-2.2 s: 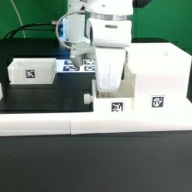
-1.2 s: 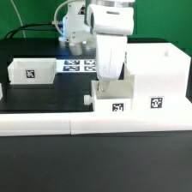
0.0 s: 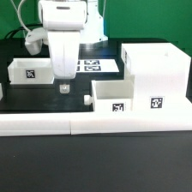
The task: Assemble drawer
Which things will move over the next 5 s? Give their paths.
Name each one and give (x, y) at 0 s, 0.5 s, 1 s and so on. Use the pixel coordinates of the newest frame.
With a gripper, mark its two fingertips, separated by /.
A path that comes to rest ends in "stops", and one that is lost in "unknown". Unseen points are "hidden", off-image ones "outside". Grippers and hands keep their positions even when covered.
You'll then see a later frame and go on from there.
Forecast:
white drawer with knob: (112, 97) (115, 96) (117, 96) (118, 96) (118, 96) (118, 96) (118, 96) (120, 96) (127, 96) (134, 96) (140, 96)
gripper: (65, 90)/(63, 78) (77, 99)/(75, 85) (85, 100)/(86, 86) (82, 100)/(84, 86) (84, 101)/(83, 87) (90, 100)/(88, 85) (93, 102)/(93, 87) (92, 103)/(90, 88) (98, 106)/(94, 90) (107, 106)/(103, 90) (98, 102)/(96, 86)

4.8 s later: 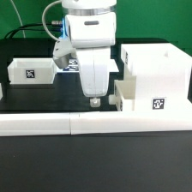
white drawer with knob: (138, 96) (142, 96) (145, 96) stops
gripper: (95, 104)/(93, 88) (109, 101)/(105, 84) (111, 101)/(108, 84) (82, 91)/(84, 81) (68, 80)/(74, 73) (63, 70)/(73, 65) (47, 65)/(70, 63) (44, 61)/(72, 60) (42, 62)/(70, 60) (38, 62)/(65, 60) (37, 63)/(63, 61)

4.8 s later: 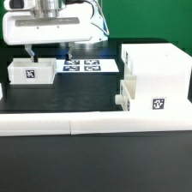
white drawer with knob: (32, 71) (32, 71) (33, 71) (33, 71) (35, 70) (48, 67) (60, 64) (64, 65) (69, 67) (74, 68) (83, 70)
gripper: (38, 62)/(65, 60) (38, 66)/(64, 65) (40, 72)/(65, 71) (46, 72)/(60, 72) (52, 72)/(54, 72) (57, 68)/(59, 68) (80, 65)/(82, 64) (84, 65)/(86, 65) (83, 67)/(85, 67) (82, 67)/(83, 66) (81, 67)/(82, 67)

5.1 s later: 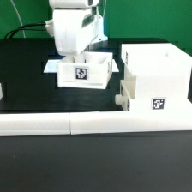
white drawer with knob: (85, 71) (90, 72) (94, 74) (92, 76) (94, 76) (96, 77) (99, 78) (102, 79) (105, 80) (107, 80) (111, 80)
gripper: (81, 68)/(81, 67) (80, 69)/(80, 69) (83, 72)/(83, 72) (82, 73)/(82, 72) (83, 72)/(83, 72) (85, 77)/(85, 76) (91, 75)/(90, 75) (90, 76)/(90, 75) (92, 76)/(92, 75) stops

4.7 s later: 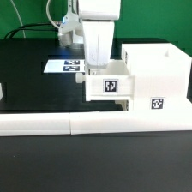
white drawer with knob: (108, 80) (113, 80) (117, 80) (119, 80) stops
gripper: (94, 76)/(93, 75) (95, 76)/(95, 75) (97, 76)/(97, 75) (104, 76)/(103, 76) (107, 71)/(105, 64) (92, 59)/(89, 50) (80, 60)/(81, 51) (82, 77)/(91, 66) (67, 77)/(74, 65) (63, 79)/(69, 67) (59, 80)/(55, 68)

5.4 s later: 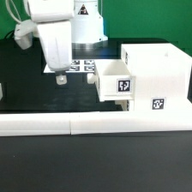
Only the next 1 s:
white drawer with knob: (119, 80) (131, 80) (146, 79)
gripper: (63, 81)/(60, 69) (88, 79)/(81, 66) (106, 79)/(99, 66)

